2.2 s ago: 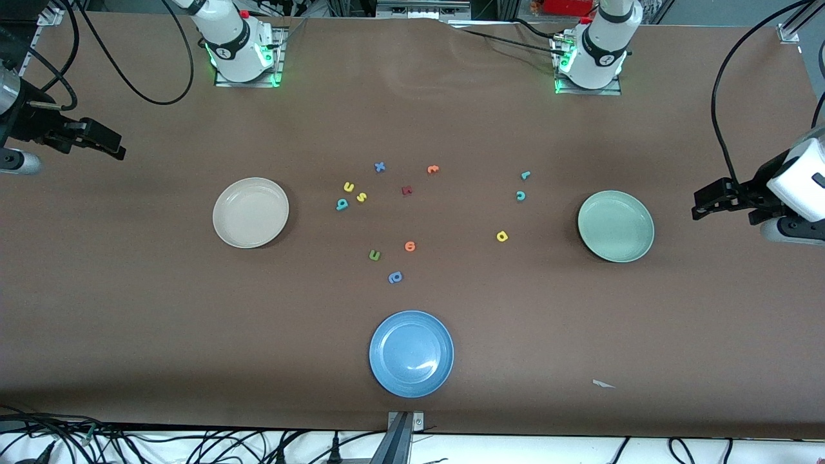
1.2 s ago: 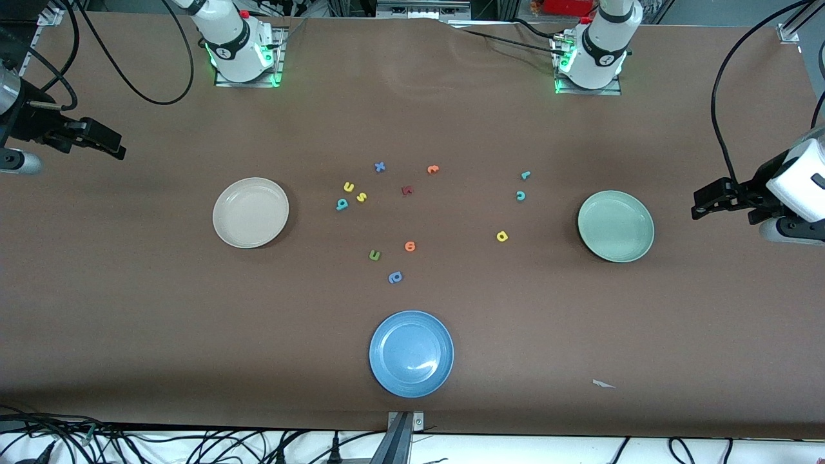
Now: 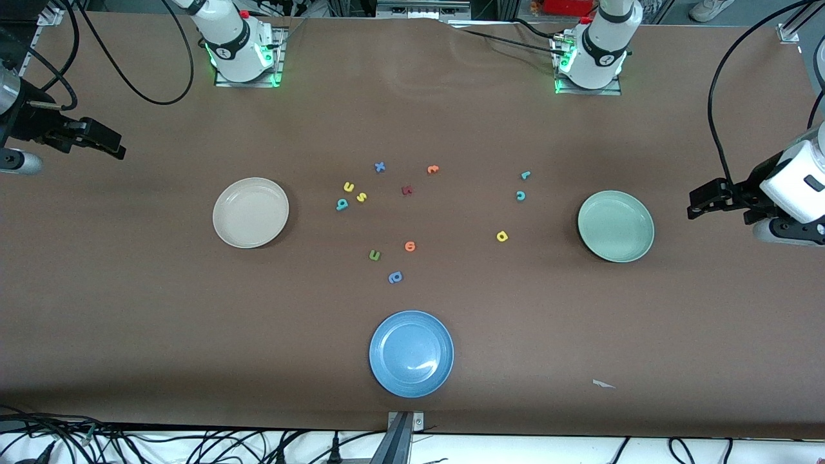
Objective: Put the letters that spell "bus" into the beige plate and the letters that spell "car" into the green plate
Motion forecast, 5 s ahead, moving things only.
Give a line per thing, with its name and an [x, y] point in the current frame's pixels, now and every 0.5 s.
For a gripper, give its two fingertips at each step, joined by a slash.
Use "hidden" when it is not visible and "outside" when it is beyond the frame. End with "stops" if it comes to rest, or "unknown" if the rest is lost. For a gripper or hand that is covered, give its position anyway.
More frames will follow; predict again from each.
robot's left gripper: [691, 213]/[743, 218] [690, 213]/[742, 218] [689, 213]/[741, 218] [688, 213]/[740, 218] [687, 213]/[739, 218] [687, 213]/[739, 218] [687, 213]/[738, 218] [685, 212]/[736, 217] [677, 212]/[727, 217] [627, 199]/[670, 205] [576, 184]/[614, 187]
robot's right gripper: [73, 149]/[122, 155] [73, 148]/[122, 154] [73, 148]/[122, 154] [73, 148]/[122, 154] [73, 148]/[122, 154] [73, 147]/[122, 153] [73, 148]/[123, 153] [121, 160]/[171, 159] [227, 208]/[270, 208] [298, 200]/[330, 215] [314, 194]/[333, 209]

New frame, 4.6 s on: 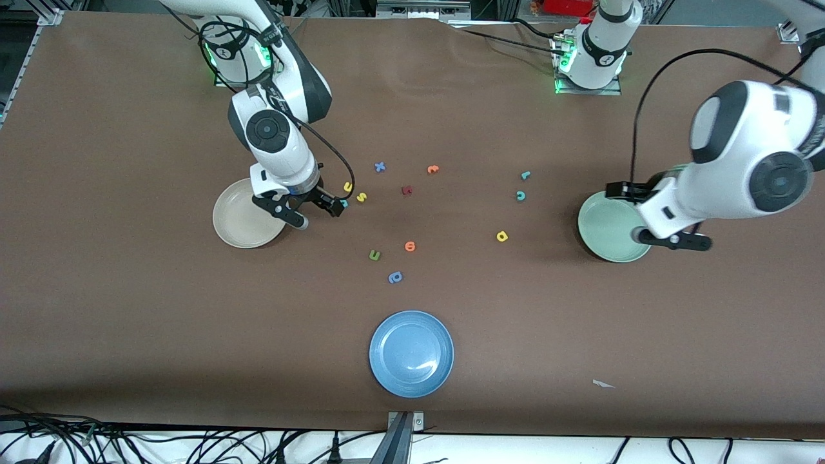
teal letter b: [342, 204] [342, 204] [341, 204] [341, 205] [340, 206] [323, 210] hidden hidden hidden [258, 213] [258, 213]
robot's left gripper: [609, 193]/[650, 198] [565, 184]/[603, 187] [536, 181]/[570, 183] [526, 179]/[558, 180] [519, 175]/[546, 176] [514, 171]/[534, 171] [513, 170]/[532, 170] [513, 169]/[529, 169] stops
robot's right gripper: [303, 197]/[332, 213] [321, 195]/[338, 209] [336, 197]/[351, 210] [338, 200]/[351, 211] [338, 201]/[350, 211] [337, 206]/[344, 212] [275, 206]/[284, 212] [249, 206]/[265, 214] [285, 197]/[312, 213] [344, 183]/[358, 199] [358, 185]/[369, 200]

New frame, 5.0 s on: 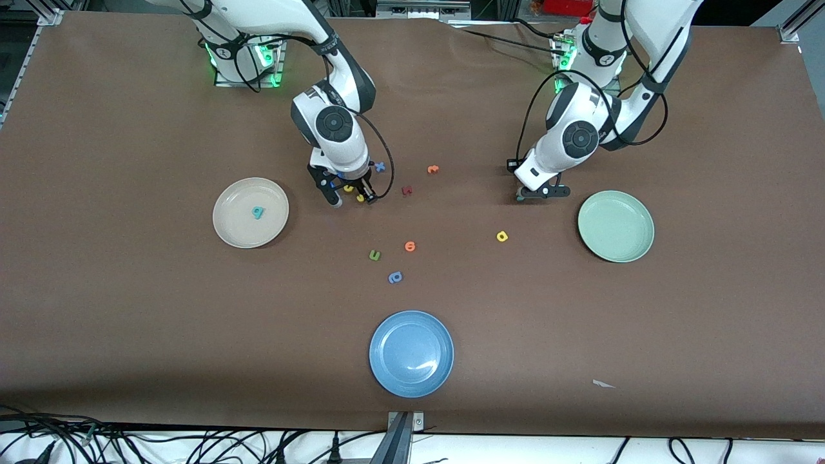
robot's left gripper: [515, 171]/[525, 171] [517, 175]/[529, 175] [518, 178]/[530, 178] [517, 178]/[528, 177] [518, 178]/[527, 178] [521, 185]/[531, 184] [569, 204]/[580, 203] [605, 215]/[616, 215] [594, 220]/[618, 221] [556, 212]/[581, 210] [520, 197]/[542, 195]
robot's right gripper: [358, 184]/[369, 200] [360, 189]/[370, 204] [360, 191]/[368, 204] [362, 194]/[367, 202] [354, 200]/[360, 207] [326, 203]/[333, 210] [358, 198]/[364, 205] [359, 198]/[366, 205] [362, 199]/[366, 203] [361, 203]/[363, 205] [304, 202]/[308, 203]

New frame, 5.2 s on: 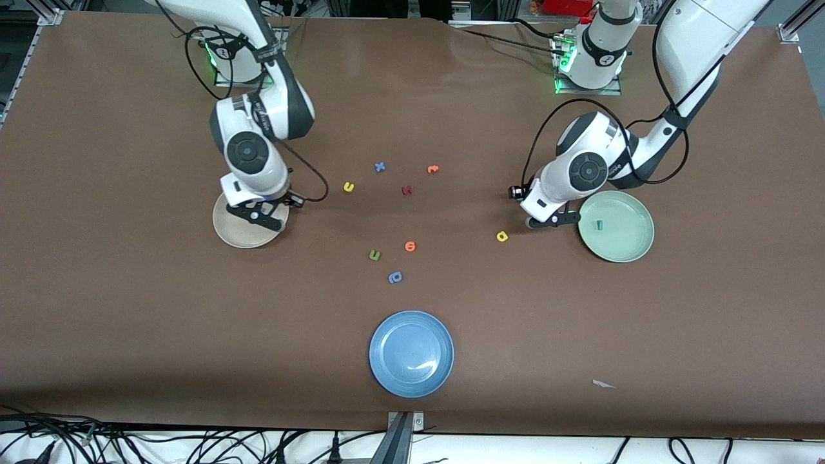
yellow letter u: [348, 187] [348, 187] hidden hidden hidden [345, 190] [323, 194] [266, 202] stops
robot's left gripper: [514, 194]/[536, 192] [509, 191]/[528, 188] [507, 195]/[526, 192] [508, 195]/[526, 193] [512, 195]/[520, 194] [512, 196]/[520, 194] [532, 210]/[540, 209] [592, 226]/[601, 225] [624, 226]/[633, 227] [602, 227]/[629, 226] [542, 221]/[567, 215]
robot's right gripper: [280, 201]/[283, 203] [255, 201]/[266, 205] [293, 186]/[322, 201] [337, 182]/[354, 192] [344, 185]/[358, 193] [347, 187]/[354, 191] [331, 189]/[338, 193] [261, 197]/[271, 200] [245, 190]/[278, 198] [218, 170]/[261, 179] [156, 149]/[206, 153]

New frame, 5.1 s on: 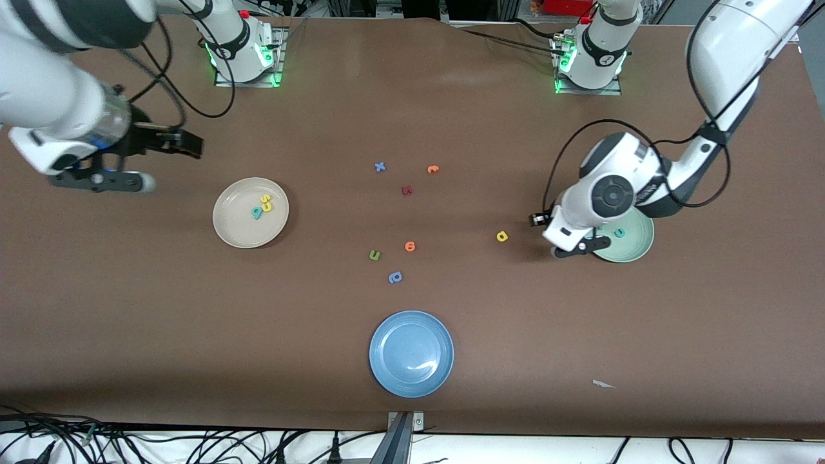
yellow letter a: [501, 236] [501, 236] [501, 236] hidden hidden hidden hidden hidden hidden hidden [605, 214]
robot's left gripper: [535, 221]/[559, 215] [504, 234]/[524, 222] [493, 236]/[512, 223] [493, 240]/[510, 227] [491, 240]/[505, 229] [494, 238]/[501, 232] [512, 239]/[520, 233] [570, 235]/[579, 231] [605, 223]/[615, 221] [604, 213]/[621, 208] [628, 229]/[664, 220]
robot's right gripper: [145, 150]/[195, 154] [108, 159]/[156, 160] [99, 151]/[147, 153] [84, 141]/[132, 144] [82, 140]/[130, 144] [81, 141]/[130, 144] [80, 143]/[130, 146] stops

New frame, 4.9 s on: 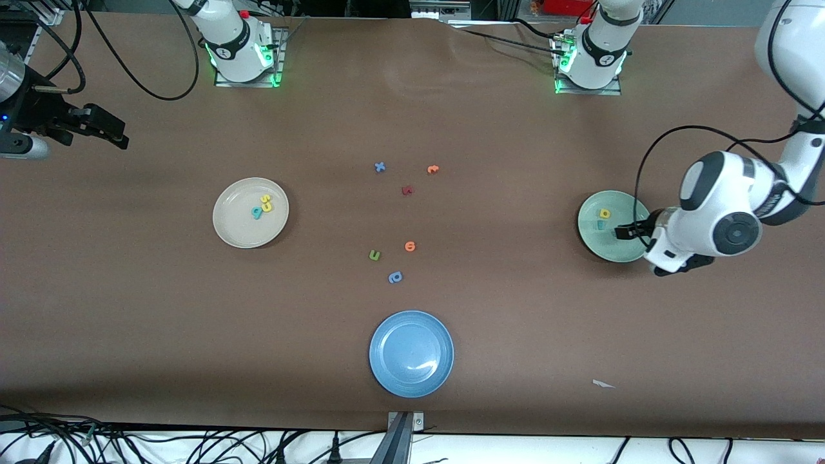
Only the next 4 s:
robot's left gripper: [620, 228]/[655, 218] [652, 237]/[693, 227] [674, 235]/[720, 230] [681, 231]/[727, 231] [675, 226]/[720, 226] [676, 225]/[719, 224] [677, 220]/[722, 219] [687, 220]/[736, 223] [687, 220]/[736, 224]

